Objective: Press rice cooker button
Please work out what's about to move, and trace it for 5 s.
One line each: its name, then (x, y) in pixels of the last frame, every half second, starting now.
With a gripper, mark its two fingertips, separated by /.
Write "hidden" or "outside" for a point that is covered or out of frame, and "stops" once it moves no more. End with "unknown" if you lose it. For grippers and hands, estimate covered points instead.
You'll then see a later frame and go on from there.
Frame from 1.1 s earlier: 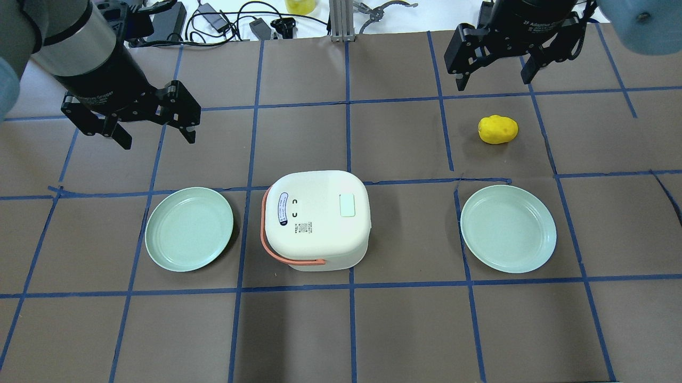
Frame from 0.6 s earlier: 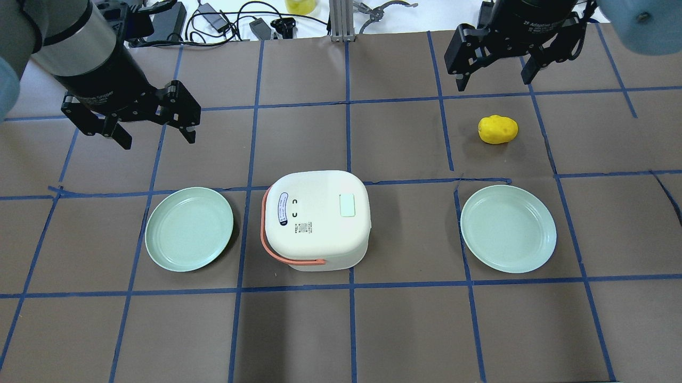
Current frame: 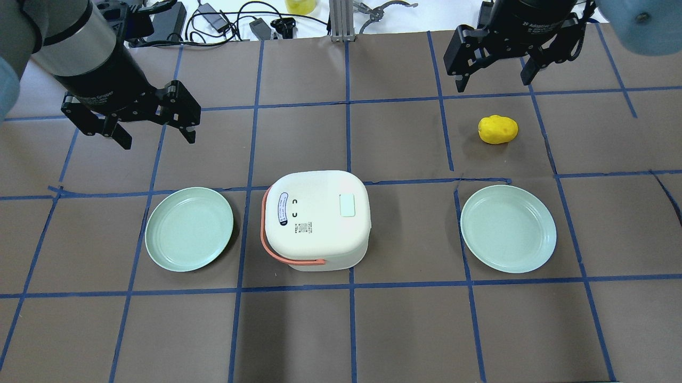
white rice cooker lid: (318, 214) (318, 214) (318, 214) (318, 214) (318, 214) (318, 214) (318, 214) (318, 214) (319, 214) (317, 212) (295, 202)
robot's right gripper: (462, 86)/(523, 80) (456, 88)/(516, 82) (417, 115)/(469, 111) (388, 158)/(407, 157) (364, 186)/(367, 186) (351, 201)/(352, 201) (350, 204)/(350, 204) (350, 205)/(350, 205) (350, 207)/(350, 207) (348, 200)/(352, 200) (346, 165)/(385, 169)

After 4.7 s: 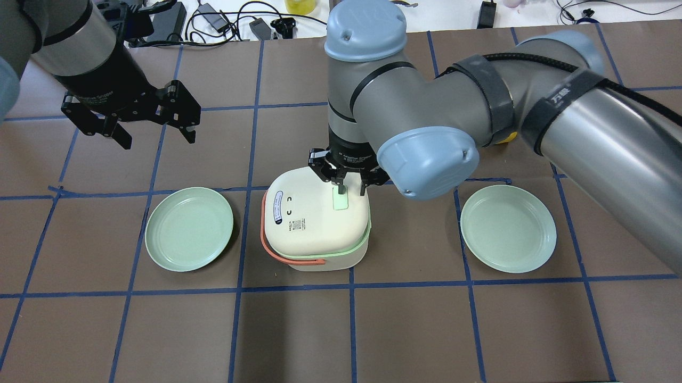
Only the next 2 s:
white rice cooker lid: (317, 211) (279, 196) (257, 193) stops
robot's right gripper: (345, 188)/(362, 189) (356, 142)/(410, 145) (407, 94)/(464, 94) (439, 79)/(497, 75) (446, 79)/(505, 73)

